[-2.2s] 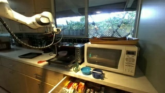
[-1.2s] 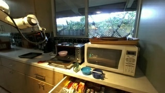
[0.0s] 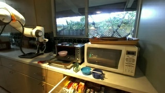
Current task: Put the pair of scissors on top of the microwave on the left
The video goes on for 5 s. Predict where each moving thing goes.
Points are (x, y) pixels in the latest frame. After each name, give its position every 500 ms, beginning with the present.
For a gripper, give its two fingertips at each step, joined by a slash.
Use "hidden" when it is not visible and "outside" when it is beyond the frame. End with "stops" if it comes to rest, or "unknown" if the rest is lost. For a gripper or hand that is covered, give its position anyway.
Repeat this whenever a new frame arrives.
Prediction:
gripper: (43, 54)/(39, 53) (43, 56)/(40, 54) (43, 57)/(41, 55) (45, 60)/(43, 59) (47, 61)/(45, 60) (45, 61)/(44, 60) (43, 61)/(42, 60) (44, 59)/(41, 57) (44, 58)/(42, 57) (45, 59)/(43, 57) (46, 60)/(44, 59)

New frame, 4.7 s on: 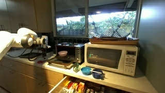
red-handled scissors: (44, 61) (44, 61) (44, 61) (45, 59) (45, 53) (45, 48) (48, 43) (53, 39) (59, 38) (63, 39) (66, 41)
gripper: (45, 59)/(43, 57) (46, 61)/(45, 60) (46, 61)/(45, 60) (47, 61)/(47, 60) (47, 52)/(46, 52) (47, 48)/(47, 47) (50, 42)/(50, 42) (57, 38)/(57, 38) (60, 38)/(60, 37) (68, 36)/(69, 35) (72, 40)/(73, 39)

